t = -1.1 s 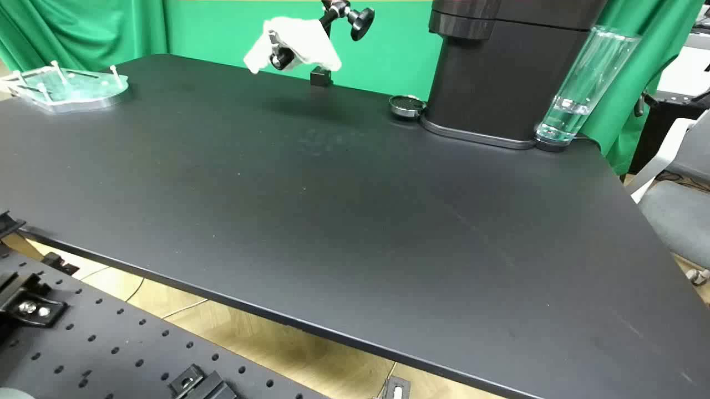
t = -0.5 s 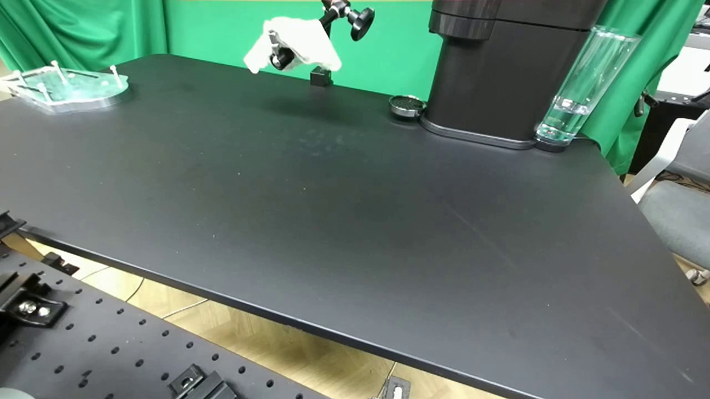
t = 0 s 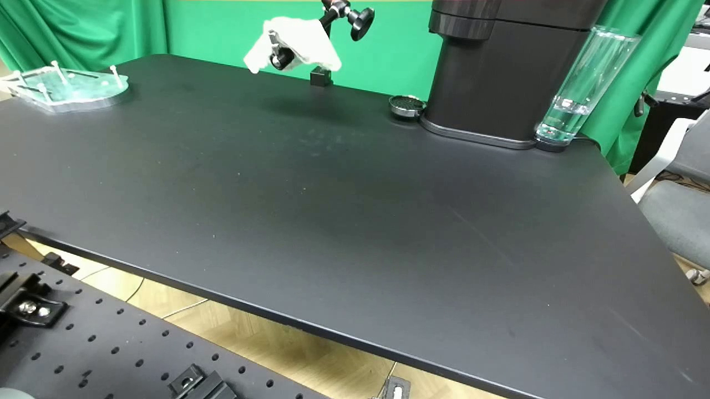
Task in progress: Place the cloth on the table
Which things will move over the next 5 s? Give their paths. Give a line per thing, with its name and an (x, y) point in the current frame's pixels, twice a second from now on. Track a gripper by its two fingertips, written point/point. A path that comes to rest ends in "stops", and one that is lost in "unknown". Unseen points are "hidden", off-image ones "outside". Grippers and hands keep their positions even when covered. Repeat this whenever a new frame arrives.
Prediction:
white cloth: (293, 43) (293, 43) (293, 43) (293, 43) (293, 43) (293, 43) (293, 43) (294, 45) (302, 46) (333, 89) (349, 130)
black robot gripper: outside outside outside outside (258, 12)/(313, 9) (263, 26)/(308, 25) (276, 28)/(298, 30) (294, 26)/(305, 26) (323, 25)/(329, 25) (347, 47)/(353, 47) (339, 65)/(353, 65)

